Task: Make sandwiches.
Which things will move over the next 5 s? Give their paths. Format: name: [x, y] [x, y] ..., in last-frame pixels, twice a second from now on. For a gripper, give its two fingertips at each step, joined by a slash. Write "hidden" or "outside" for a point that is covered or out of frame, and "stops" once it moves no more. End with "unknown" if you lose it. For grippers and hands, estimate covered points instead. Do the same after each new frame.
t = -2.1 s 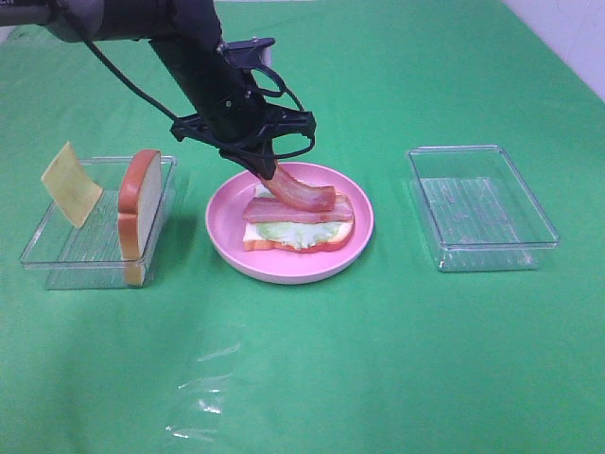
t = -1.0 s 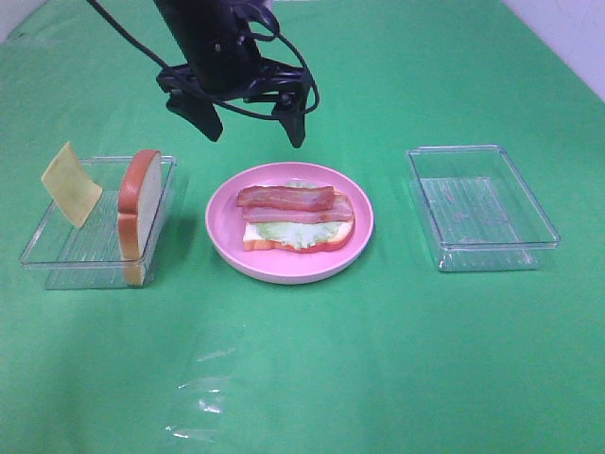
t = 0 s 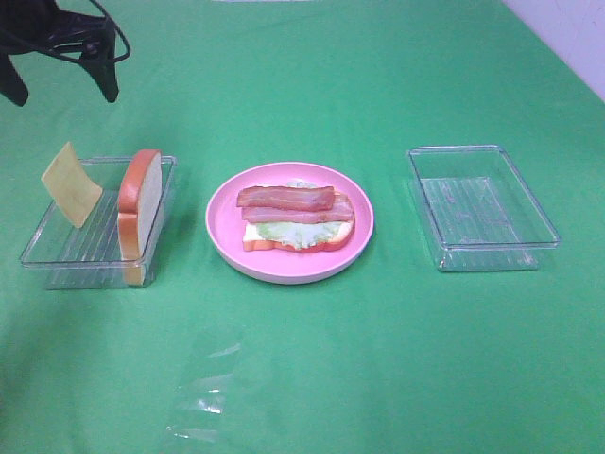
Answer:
yellow cheese slice: [72, 184] [72, 184] [72, 184] [72, 184] [72, 184] [71, 179] [66, 151] [117, 107] [243, 71] [285, 95] [296, 141]
black robot gripper: [20, 105]/[112, 101] [7, 145]/[90, 146] [20, 176]/[97, 180] [33, 179]/[86, 182] [43, 178]/[75, 182] [53, 173]/[64, 176] [46, 143]/[55, 148] [101, 100]/[110, 105] [227, 68]/[236, 70] [268, 94]/[276, 94] [277, 140]/[285, 141]

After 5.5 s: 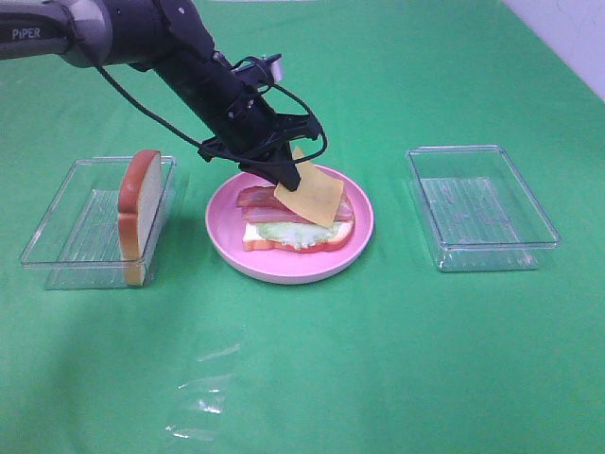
yellow cheese slice: [308, 189] [304, 197] stops
white bread slice: [140, 215] [140, 215] [140, 215] [140, 215] [140, 215] [140, 215] [140, 215] [138, 215] [132, 213] [129, 205] [126, 196]
black robot gripper: [286, 189]/[294, 190] [253, 178]/[303, 179] [196, 125]/[277, 135] [137, 83]/[228, 103] [95, 144]/[191, 161] [99, 190]/[190, 207] [80, 203]/[171, 219] [96, 205]/[168, 219] [115, 201]/[149, 211] [111, 191]/[144, 202] [106, 182]/[139, 194]

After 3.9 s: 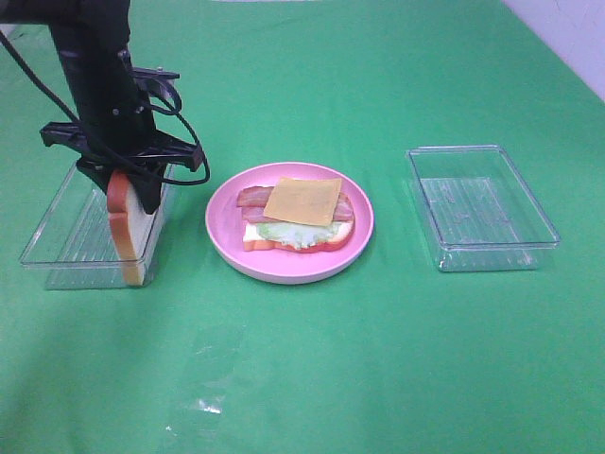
white bread slice: [133, 216] [130, 207] [127, 198] [133, 179] [176, 117] [244, 111] [315, 145] [318, 169] [318, 182] [314, 194] [308, 198]
black robot gripper: [116, 203]/[150, 213] [112, 194]/[145, 204] [108, 184]/[140, 196] [113, 165]/[144, 176] [155, 104]/[183, 112] [223, 105]/[249, 104] [293, 149]/[316, 139] [300, 174]/[321, 162] [301, 187]/[321, 175] [283, 196]/[328, 169] [214, 161]/[281, 150]

